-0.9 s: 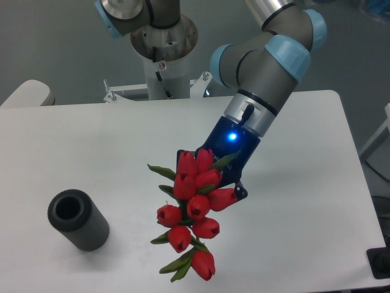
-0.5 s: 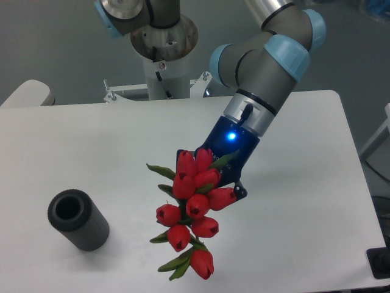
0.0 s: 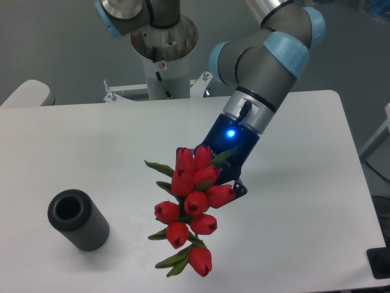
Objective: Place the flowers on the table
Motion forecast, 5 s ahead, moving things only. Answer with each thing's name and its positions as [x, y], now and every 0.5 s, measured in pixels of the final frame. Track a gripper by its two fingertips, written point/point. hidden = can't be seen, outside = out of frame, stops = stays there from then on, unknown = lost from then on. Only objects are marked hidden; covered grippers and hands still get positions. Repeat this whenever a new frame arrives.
red tulip bouquet: [191, 205] [191, 204] [198, 201] [200, 199] [194, 197] [202, 188] [209, 172] [206, 167] [199, 165] [194, 164] [194, 164]
gripper: [189, 223]/[176, 214] [191, 222]/[177, 213] [197, 221]/[184, 212] [213, 215]/[200, 208] [216, 204]/[206, 198] [216, 193]/[209, 187] [229, 172]/[225, 165] [216, 166]/[213, 158] [213, 172]/[207, 156] [219, 179]/[209, 156] [217, 194]/[203, 172]

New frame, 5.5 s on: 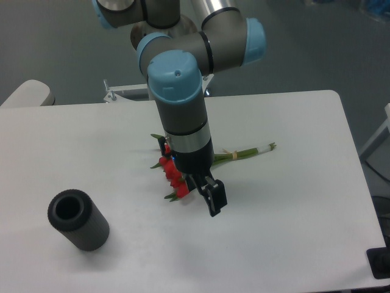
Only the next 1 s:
gripper: [215, 213]/[194, 189] [209, 223]/[183, 201] [212, 225]/[185, 202]

